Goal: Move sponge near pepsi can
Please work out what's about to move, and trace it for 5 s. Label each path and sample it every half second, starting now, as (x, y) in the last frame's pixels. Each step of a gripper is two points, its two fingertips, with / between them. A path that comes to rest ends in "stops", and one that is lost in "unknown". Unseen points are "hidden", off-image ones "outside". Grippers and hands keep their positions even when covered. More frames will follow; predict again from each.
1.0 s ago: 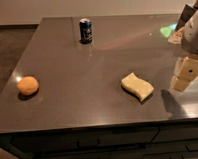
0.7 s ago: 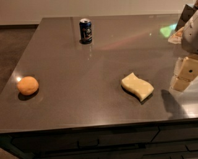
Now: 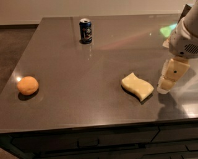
yellow sponge: (137, 87) (137, 87) (137, 87) (137, 86) (135, 84) (132, 81) (129, 78) (126, 74) (123, 69) (115, 58) (109, 49)
robot gripper: (162, 93)/(160, 85) (150, 96)/(149, 89) (144, 100)/(144, 91) (140, 102)/(141, 91) (139, 98)/(141, 88) (138, 93)/(141, 85) (135, 89)/(138, 81) (131, 84)/(135, 77) (127, 79)/(131, 72) (117, 66)/(121, 60) (111, 57)/(115, 51)

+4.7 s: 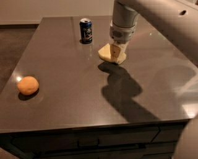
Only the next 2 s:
yellow sponge: (112, 54) (108, 47) (105, 43) (102, 42) (99, 44)
robot gripper: (114, 62)/(118, 56) (109, 54)/(113, 48) (105, 49)/(110, 44) (103, 48)/(108, 44) (100, 51)/(105, 46)

